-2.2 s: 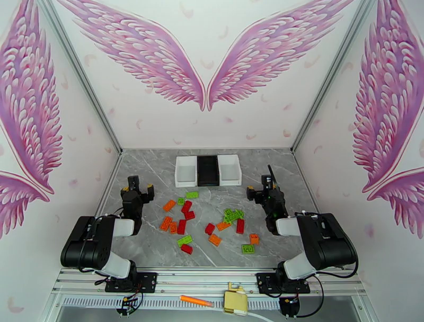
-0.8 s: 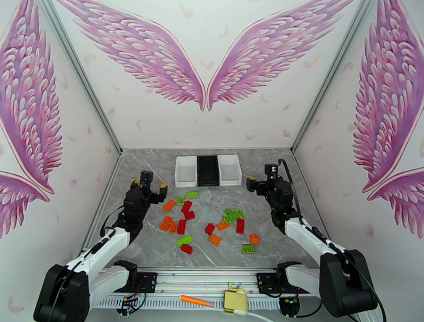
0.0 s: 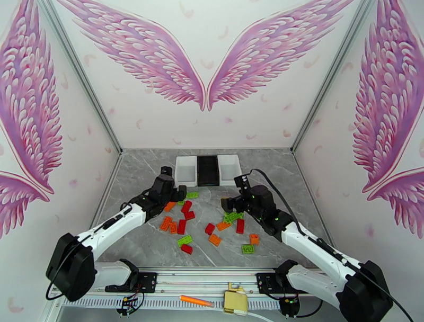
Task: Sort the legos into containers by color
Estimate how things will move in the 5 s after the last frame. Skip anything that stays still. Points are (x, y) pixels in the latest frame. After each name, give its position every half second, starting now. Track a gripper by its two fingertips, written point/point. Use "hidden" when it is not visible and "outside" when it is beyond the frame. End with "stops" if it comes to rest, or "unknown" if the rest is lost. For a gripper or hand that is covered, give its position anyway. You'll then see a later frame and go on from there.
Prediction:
small green lego brick: (181, 201) (181, 201) hidden hidden hidden hidden hidden (190, 175) stops
left gripper: (159, 186)/(183, 191) (169, 194)/(185, 197) (173, 198)/(185, 200) (176, 197)/(185, 199) (175, 188)/(184, 190) (181, 171)/(190, 173) (176, 166)/(191, 167) (172, 167)/(196, 173) (183, 180)/(206, 202) (196, 190)/(212, 219) (199, 193)/(214, 223)
right gripper: (224, 199)/(249, 194) (217, 206)/(240, 198) (217, 206)/(240, 198) (216, 205)/(240, 197) (215, 203)/(239, 195) (215, 197)/(239, 191) (218, 194)/(243, 190) (226, 198)/(249, 196) (234, 212)/(251, 210) (234, 221)/(249, 221) (235, 226)/(246, 225)

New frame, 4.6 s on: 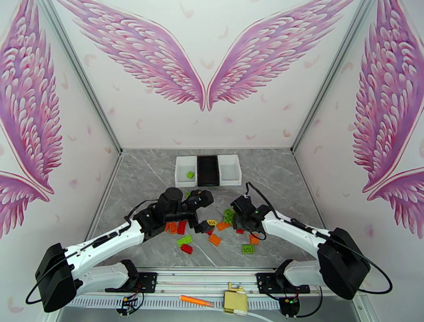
long red lego brick: (240, 226) (240, 226) hidden hidden hidden (226, 175) (226, 174) hidden hidden hidden hidden
left gripper: (199, 193)/(214, 223) (199, 193)/(214, 223) (199, 191)/(213, 221) (196, 188)/(214, 216) (190, 184)/(212, 208) (187, 183)/(210, 206) (173, 183)/(199, 197) (153, 203)/(176, 209) (151, 215)/(169, 220) (157, 221)/(171, 225) (166, 207)/(178, 211)
right gripper: (234, 224)/(248, 223) (236, 226)/(246, 226) (237, 218)/(246, 218) (236, 194)/(245, 192) (227, 173)/(236, 171) (221, 169)/(235, 168) (220, 166)/(241, 164) (205, 179)/(228, 172) (204, 183)/(226, 175) (203, 184)/(226, 176) (206, 186)/(229, 178)

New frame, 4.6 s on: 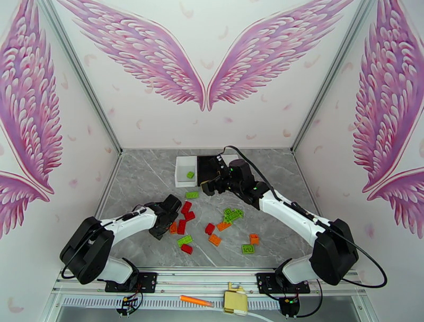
left gripper: (158, 222)/(172, 226) (167, 204)/(179, 208) (176, 187)/(187, 191) (185, 169)/(195, 173) (191, 165)/(204, 168) (198, 162)/(213, 164) (189, 160)/(210, 161) (182, 173)/(202, 175) (183, 184)/(201, 186) (185, 193)/(201, 194) (187, 194)/(199, 195)
right gripper: (203, 184)/(226, 176) (207, 186)/(230, 178) (210, 188)/(233, 181) (214, 190)/(237, 183) (218, 189)/(241, 183) (221, 188)/(246, 183) (222, 188)/(246, 184) (218, 190)/(242, 185) stops

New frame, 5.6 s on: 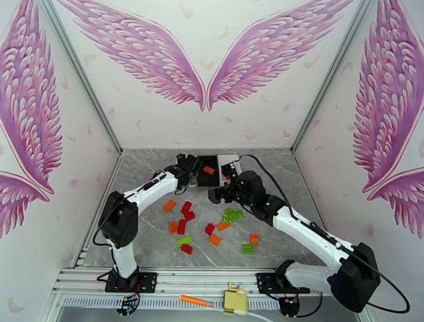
left gripper: (185, 174)/(195, 176) (184, 167)/(194, 169) (180, 164)/(195, 165) (165, 163)/(186, 164) (155, 170)/(175, 172) (154, 170)/(175, 172) (154, 170)/(175, 172) (156, 171)/(180, 174) (167, 174)/(192, 182) (182, 176)/(206, 194) (182, 179)/(206, 196)
right gripper: (210, 191)/(233, 185) (208, 191)/(230, 184) (206, 191)/(228, 182) (201, 207)/(220, 197) (199, 223)/(214, 213) (202, 226)/(214, 219) (204, 229)/(214, 224) (206, 219)/(215, 215) (212, 198)/(221, 195) (221, 175)/(231, 173) (220, 174)/(233, 171)

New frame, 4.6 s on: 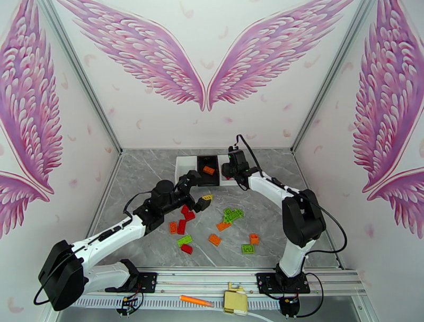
long red lego brick: (186, 207) (186, 207) (186, 207) (186, 207) (186, 207) (186, 207) (188, 203) (198, 186) (207, 170) (221, 159) (226, 157)
left gripper: (185, 177)/(209, 197) (182, 180)/(205, 195) (178, 183)/(201, 194) (175, 186)/(197, 192) (178, 192)/(195, 197) (181, 199)/(193, 203) (185, 200)/(194, 204) (194, 185)/(203, 188) (203, 170)/(212, 172) (216, 160)/(225, 161) (221, 157)/(230, 159)
right gripper: (223, 171)/(233, 169) (220, 174)/(233, 171) (216, 178)/(234, 174) (213, 182)/(235, 176) (215, 185)/(237, 179) (217, 188)/(239, 181) (219, 190)/(241, 183) (222, 189)/(246, 183) (226, 188)/(250, 184) (228, 187)/(253, 182) (230, 185)/(256, 182)

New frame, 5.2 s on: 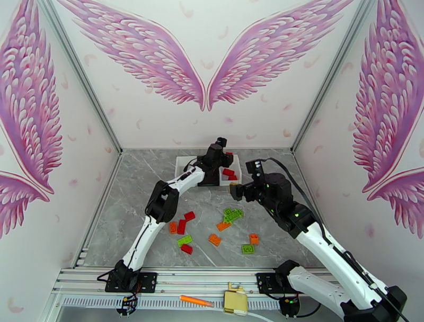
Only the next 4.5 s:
long red lego brick: (228, 157) (230, 166) (231, 167) (231, 166) (231, 166) (231, 166) (231, 166) hidden hidden (231, 166)
left gripper: (223, 157)/(232, 159) (214, 156)/(232, 160) (192, 165)/(215, 168) (170, 180)/(191, 184) (160, 193)/(178, 198) (162, 202)/(175, 206) (165, 203)/(174, 207) (172, 192)/(181, 196) (181, 180)/(190, 184) (195, 165)/(205, 168)
right gripper: (232, 185)/(258, 182) (230, 185)/(256, 182) (220, 190)/(241, 182) (212, 193)/(231, 181) (211, 193)/(229, 180) (211, 193)/(229, 180) (211, 193)/(229, 180) (211, 192)/(229, 180) (213, 191)/(233, 181) (220, 189)/(242, 183)

